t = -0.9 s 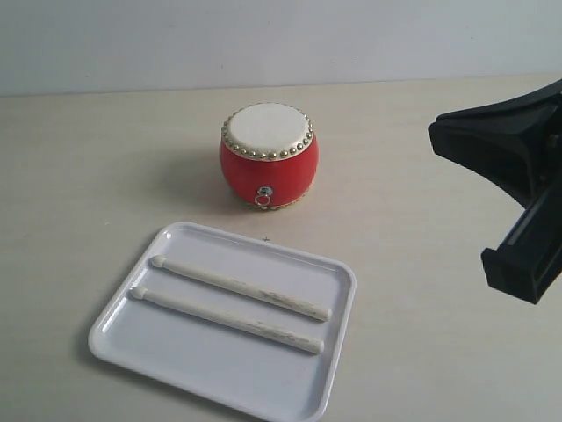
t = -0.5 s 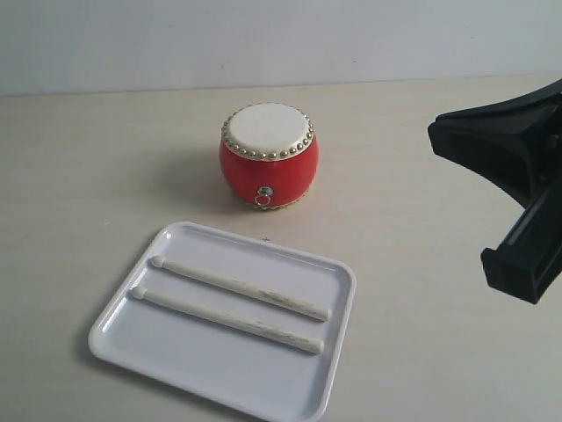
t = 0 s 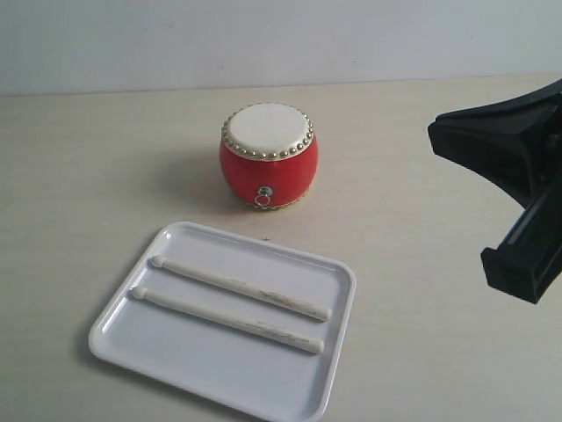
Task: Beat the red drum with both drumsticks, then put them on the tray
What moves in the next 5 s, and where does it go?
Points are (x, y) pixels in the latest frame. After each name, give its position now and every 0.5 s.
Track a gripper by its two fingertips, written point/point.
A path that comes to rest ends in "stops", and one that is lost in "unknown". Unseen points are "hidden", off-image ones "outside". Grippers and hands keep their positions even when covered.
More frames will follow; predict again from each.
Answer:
robot's right gripper: (430, 137)/(430, 137) (430, 137)/(430, 136) (430, 137)/(430, 136) (430, 137)/(430, 136) (430, 137)/(430, 136) (474, 111)/(474, 111) outside outside outside outside outside

